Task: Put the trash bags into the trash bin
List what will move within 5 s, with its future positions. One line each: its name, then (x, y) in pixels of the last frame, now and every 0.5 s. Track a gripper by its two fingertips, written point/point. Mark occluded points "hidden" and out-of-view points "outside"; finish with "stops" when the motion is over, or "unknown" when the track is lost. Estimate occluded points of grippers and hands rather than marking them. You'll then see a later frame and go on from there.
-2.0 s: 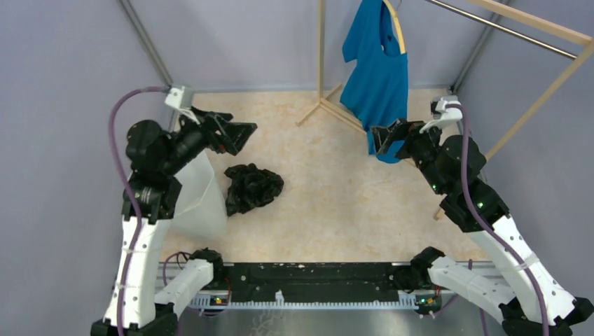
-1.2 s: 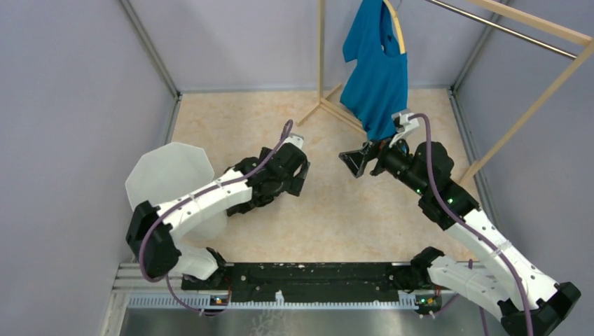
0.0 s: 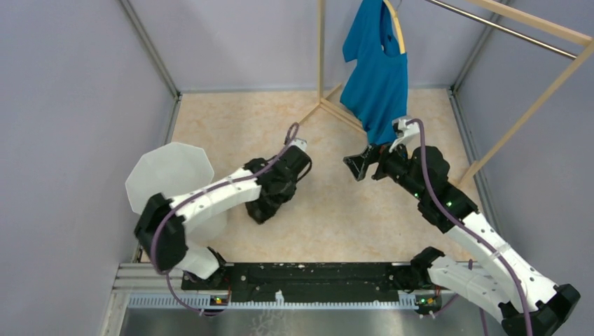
black trash bag: (269, 189) (312, 178) (318, 191) (317, 184) (326, 182) (313, 195) (321, 200) (322, 202) (314, 201) (292, 201) (284, 209)
robot's left gripper: (285, 184)/(286, 184) (317, 171)/(317, 171) (318, 180)/(318, 180) (314, 180)/(315, 180) (285, 168)/(308, 172) (274, 185)/(296, 190) (292, 194)/(311, 201) (306, 196)/(318, 199) (296, 178)/(296, 178) (286, 149)/(286, 149) (306, 188)/(306, 188)
robot's right gripper: (346, 157)/(369, 150) (348, 167)/(371, 160) (310, 225)/(324, 207) (311, 209)/(318, 204) (323, 200)/(323, 200) (312, 213)/(312, 213) (326, 218)/(326, 218) (327, 219)/(327, 219) (329, 219)/(336, 217) (331, 213)/(340, 210) (341, 203)/(353, 198)

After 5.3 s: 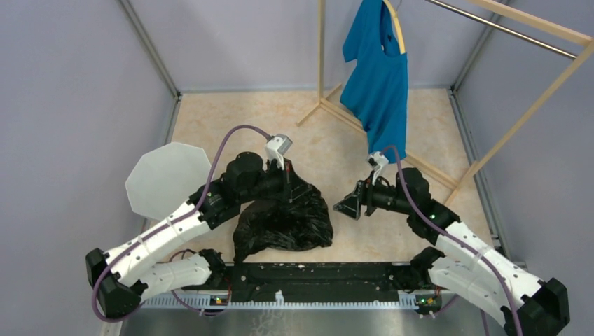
black trash bag: (283, 214) (302, 208) (312, 217) (305, 222) (301, 216) (312, 192) (321, 180) (314, 186) (309, 179) (326, 174) (331, 173)
robot's left gripper: (311, 186)/(311, 186) (320, 173)/(320, 173) (314, 209)/(314, 209) (316, 200)/(316, 200) (314, 173)/(314, 173) (327, 147)/(327, 147) (318, 139)/(318, 139) (316, 139)/(316, 139) (303, 119)/(320, 139) (280, 161)/(302, 166) (266, 163)/(291, 165)
robot's right gripper: (334, 206)/(344, 198) (331, 199)/(343, 187) (330, 201)/(335, 178) (325, 225)/(317, 206) (324, 202)/(326, 186) (327, 170)/(329, 157) (333, 177)/(326, 166) (310, 173)/(310, 169) (336, 147)/(336, 147) (363, 161)/(363, 161) (368, 160)/(368, 160)

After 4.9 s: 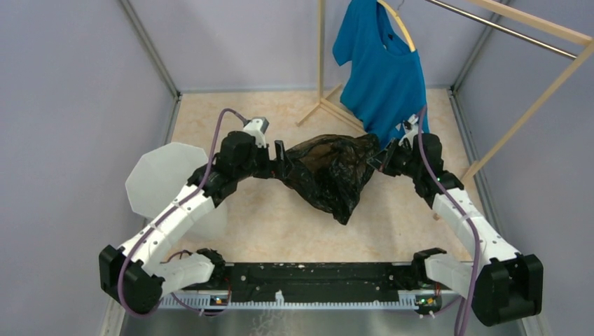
black trash bag: (331, 173) (332, 174) (332, 175) (329, 178) (318, 176) (309, 155) (293, 61) (315, 107) (315, 112) (300, 148) (299, 135)
robot's left gripper: (269, 162)/(293, 165) (268, 169)/(293, 170) (277, 163)/(287, 164) (283, 168)/(283, 168) (279, 161)/(279, 161) (275, 128)/(275, 128) (237, 82)/(237, 82) (259, 139)/(259, 139) (238, 98)/(238, 98) (255, 133)/(255, 133) (238, 124)/(238, 124)
robot's right gripper: (368, 160)/(368, 160) (368, 161)/(368, 161) (367, 161)/(367, 161) (366, 165)/(366, 165) (345, 172)/(345, 172) (332, 137)/(332, 137) (366, 78)/(366, 78) (344, 153)/(344, 153) (372, 87)/(372, 87) (340, 145)/(340, 145) (354, 135)/(354, 135)

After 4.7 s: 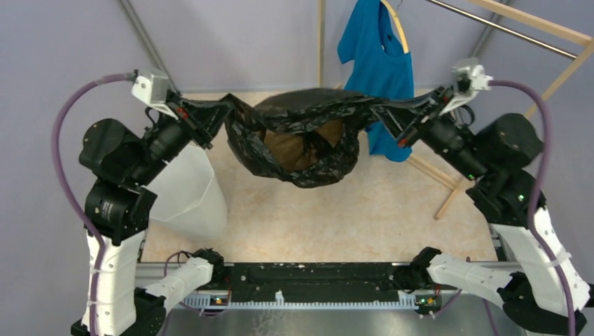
black trash bag: (297, 136) (300, 135) (306, 160) (308, 166) (310, 171) (311, 174) (312, 174) (313, 175) (312, 178) (310, 181) (313, 183)
robot's left gripper: (234, 100)/(234, 100) (235, 140)/(235, 140) (234, 136)/(234, 136) (208, 138)/(221, 138) (266, 131)/(281, 143) (343, 191)/(368, 214) (333, 186)/(341, 192) (322, 188)/(322, 188) (322, 196)/(322, 196) (318, 187)/(318, 187) (318, 188)/(318, 188)
robot's right gripper: (367, 103)/(367, 103) (359, 153)/(359, 153) (354, 135)/(354, 135) (363, 133)/(363, 133) (346, 134)/(346, 134) (344, 132)/(344, 132) (343, 133)/(343, 133) (345, 139)/(346, 139) (343, 129)/(360, 131) (338, 178)/(349, 176) (324, 175)/(329, 180)

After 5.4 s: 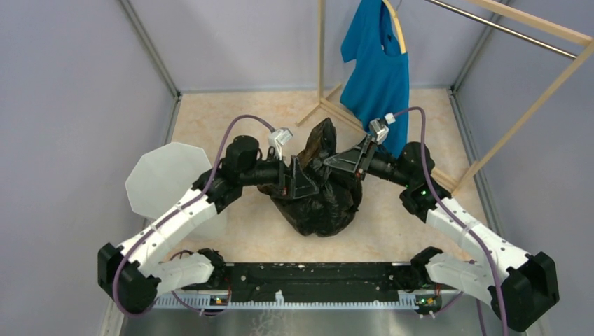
black trash bag: (317, 186) (328, 166) (326, 178) (327, 186) (314, 168) (295, 133) (282, 89) (309, 130) (305, 129) (294, 139) (299, 141)
robot's left gripper: (303, 182)/(318, 189) (269, 143)/(292, 154) (270, 157)/(296, 163) (291, 168)/(313, 175) (303, 165)/(304, 165) (257, 109)/(257, 109) (220, 103)/(220, 103) (250, 104)/(250, 104) (256, 136)/(256, 136) (248, 112)/(248, 112) (258, 154)/(258, 154)
robot's right gripper: (324, 161)/(325, 164) (316, 130)/(316, 130) (347, 183)/(347, 183) (349, 187)/(349, 187) (351, 187)/(351, 187) (329, 138)/(329, 138) (353, 125)/(353, 125) (346, 114)/(346, 114) (350, 147)/(350, 147) (334, 172)/(334, 172) (343, 172)/(343, 172)

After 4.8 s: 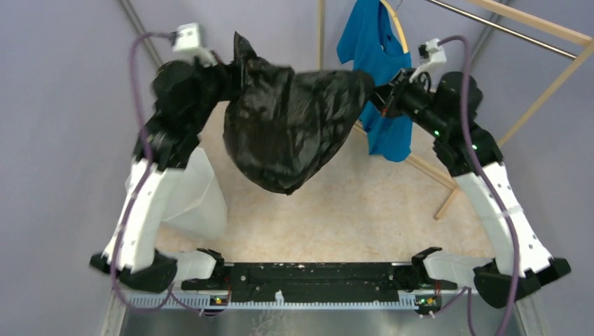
black trash bag: (290, 119) (302, 160) (281, 178) (288, 165) (328, 152) (338, 149) (345, 143) (381, 132) (418, 139) (422, 139) (423, 134)
white trash bin: (178, 191) (178, 191) (178, 191) (178, 191) (178, 191) (182, 190) (203, 186) (267, 169) (293, 165) stops
robot's left gripper: (241, 71)/(241, 71) (251, 136)/(251, 136) (234, 108)/(234, 108) (213, 115)/(229, 115) (182, 150)/(216, 146) (208, 173)/(231, 171) (234, 171)/(234, 171) (295, 170)/(295, 170) (313, 169)/(328, 175) (285, 152)/(309, 169) (321, 115)/(338, 119)
robot's right gripper: (360, 94)/(360, 94) (349, 173)/(349, 173) (350, 150)/(350, 150) (358, 124)/(358, 124) (362, 110)/(362, 110) (366, 109)/(366, 109) (392, 94)/(392, 94) (441, 67)/(441, 67) (465, 56)/(465, 56) (469, 57)/(469, 57) (484, 62)/(484, 62)

